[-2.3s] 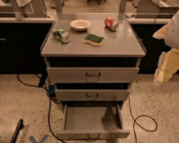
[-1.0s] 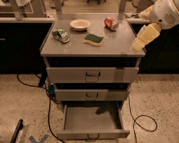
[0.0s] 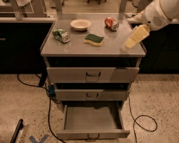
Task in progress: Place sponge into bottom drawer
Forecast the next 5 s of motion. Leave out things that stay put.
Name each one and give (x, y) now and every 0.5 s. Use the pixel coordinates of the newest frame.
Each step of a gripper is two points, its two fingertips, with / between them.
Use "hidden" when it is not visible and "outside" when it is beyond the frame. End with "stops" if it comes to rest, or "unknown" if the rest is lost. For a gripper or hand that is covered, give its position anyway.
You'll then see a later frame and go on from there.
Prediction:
robot gripper with yellow fingers: (125, 49)/(134, 18) (113, 43)/(122, 17) (107, 42)/(116, 17) (104, 43)/(113, 21) (101, 42)/(109, 22) (97, 46)/(105, 27) (96, 47)/(104, 29) (93, 49)/(100, 31) (90, 50)/(97, 33) (88, 50)/(95, 34) (88, 49)/(94, 36)

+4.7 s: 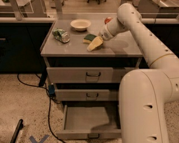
green and yellow sponge: (93, 40) (92, 41) (91, 41) (92, 42) (95, 41) (99, 41) (107, 37) (108, 37) (108, 42) (112, 57) (117, 73)
robot gripper with yellow fingers: (88, 50)/(95, 35) (88, 48)/(93, 37) (88, 47)/(93, 38) (90, 47)/(94, 38) (94, 46)/(98, 38) (98, 46)/(102, 38) (105, 42)/(109, 34) (106, 43)/(110, 34) (106, 47)/(110, 39) (109, 63)/(113, 55) (113, 78)/(117, 71)

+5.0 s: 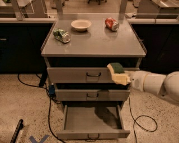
green and yellow sponge: (117, 73) (115, 88) (113, 90) (110, 99) (109, 105) (107, 110) (107, 111) (107, 113) (107, 115) (105, 115) (103, 116)
robot gripper with yellow fingers: (113, 78)/(117, 71) (110, 93)/(115, 87) (108, 95)/(113, 89) (106, 102)/(110, 97) (104, 108)/(109, 104) (102, 112)/(107, 108) (102, 113)/(107, 110) (103, 114)/(107, 111) (103, 116)/(107, 113) (101, 115)/(105, 112) (100, 115)/(103, 113)

